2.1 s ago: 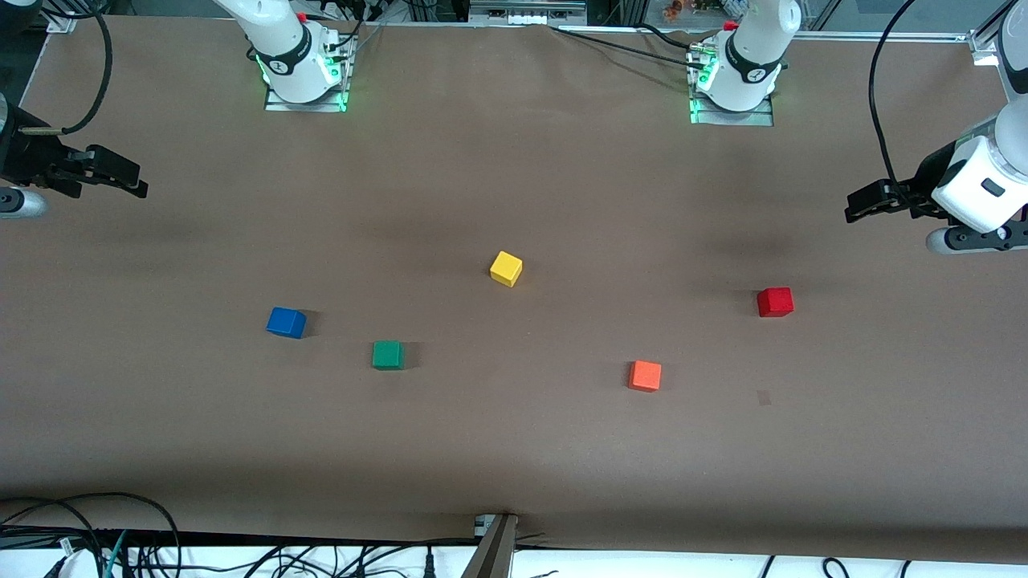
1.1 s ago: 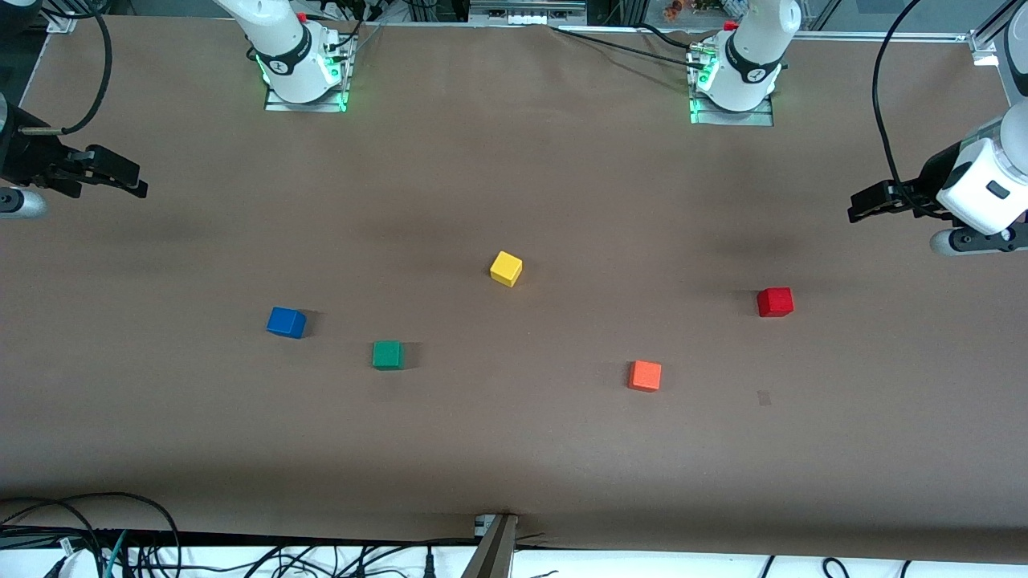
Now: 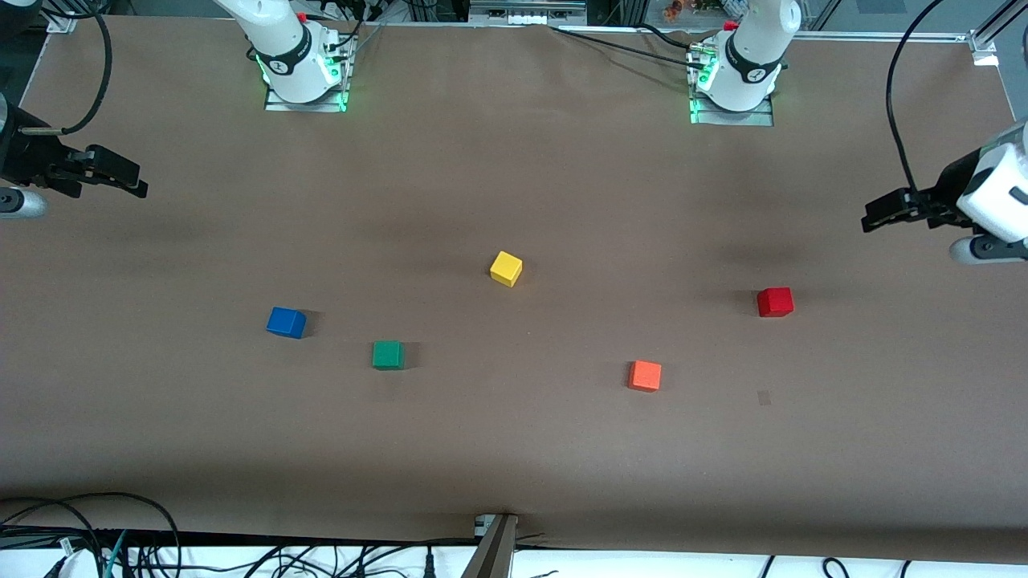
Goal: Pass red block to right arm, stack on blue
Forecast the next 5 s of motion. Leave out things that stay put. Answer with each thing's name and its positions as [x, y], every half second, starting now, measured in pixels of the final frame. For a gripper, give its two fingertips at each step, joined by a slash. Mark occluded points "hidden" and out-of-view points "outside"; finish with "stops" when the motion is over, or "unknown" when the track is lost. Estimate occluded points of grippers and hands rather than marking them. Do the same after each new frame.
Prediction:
red block: [776, 302] [776, 302] [776, 302] [776, 302] [776, 302] [777, 303] [786, 308] [794, 311] [731, 311] [624, 294] [517, 240]
robot's left gripper: [864, 226]/[923, 223] [814, 270]/[864, 267] [778, 294]/[822, 292] [766, 307]/[808, 306] [758, 304]/[799, 303] [762, 302]/[790, 301] [777, 304]/[802, 305] [789, 304]/[814, 316] [730, 298]/[747, 320] [623, 280]/[627, 311] [522, 215]/[516, 251]
robot's right gripper: [82, 192]/[142, 192] [82, 192]/[143, 192] [82, 192]/[143, 192] [82, 192]/[143, 192] [82, 192]/[143, 192] [84, 189]/[144, 189] [84, 189]/[144, 189] [102, 186]/[162, 183] [196, 182]/[237, 174] [289, 226]/[302, 225] [367, 268]/[361, 276]

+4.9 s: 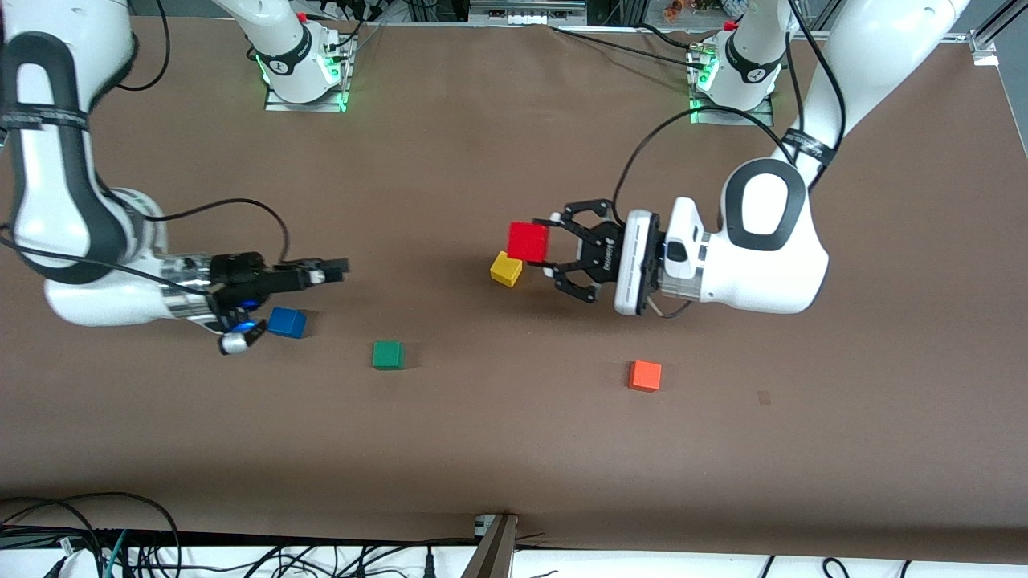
red block: [528, 242] [466, 229] [451, 227] [449, 230] [447, 233] [447, 234] [446, 234] [442, 234] [426, 239] [378, 256] [312, 277]
robot's left gripper: [534, 224]/[530, 259] [472, 208]/[468, 246] [454, 210]/[451, 246] [453, 215]/[450, 251] [453, 215]/[450, 251] [452, 215]/[449, 251] [451, 215]/[448, 251] [456, 205]/[452, 262] [494, 237]/[493, 301] [596, 276]/[596, 340] [703, 249]/[690, 312]
robot's right gripper: [349, 264]/[344, 271] [413, 270]/[406, 278] [434, 251]/[426, 254] [436, 240]/[430, 240] [439, 232]/[433, 230] [451, 230]/[447, 229] [458, 231]/[456, 229] [455, 231]/[452, 228] [444, 236]/[443, 233] [392, 255]/[402, 248] [301, 279]/[323, 273]

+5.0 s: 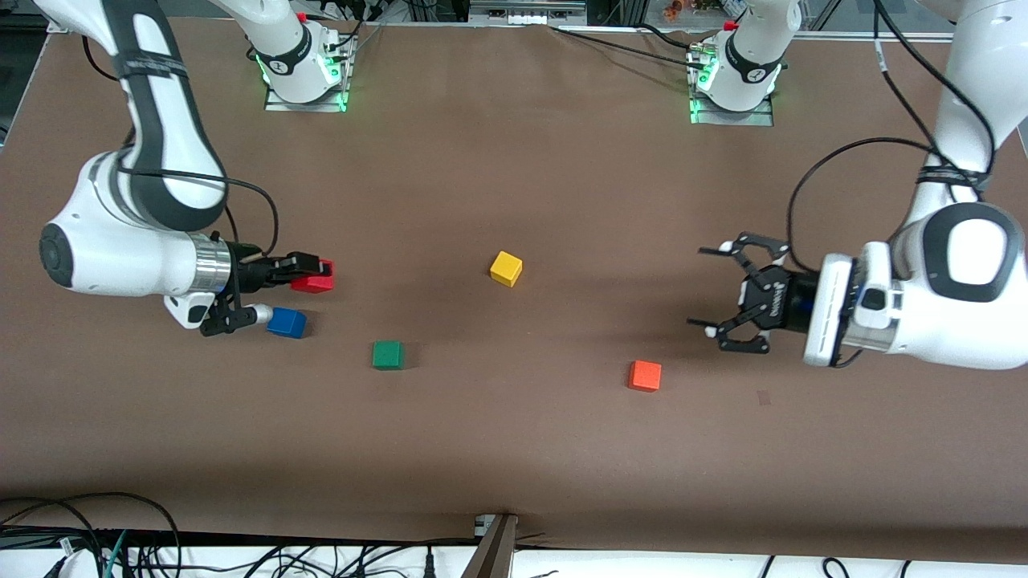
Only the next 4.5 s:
red block: [313, 276] [275, 301] [273, 321] stops
robot's left gripper: [699, 251]/[688, 315] [780, 218]/[768, 283] [829, 189]/[841, 254] [814, 163]/[863, 212] [825, 187]/[886, 219] [856, 206]/[922, 234] [860, 204]/[928, 219] [863, 191]/[932, 202] stops
robot's right gripper: [304, 278]/[326, 271] [259, 301]/[287, 296] [259, 322]/[287, 318] [265, 323]/[291, 320] [264, 322]/[291, 319] [251, 322]/[296, 317] [167, 319]/[224, 317] [75, 229]/[137, 233] [52, 180]/[117, 185] [48, 168]/[112, 176]

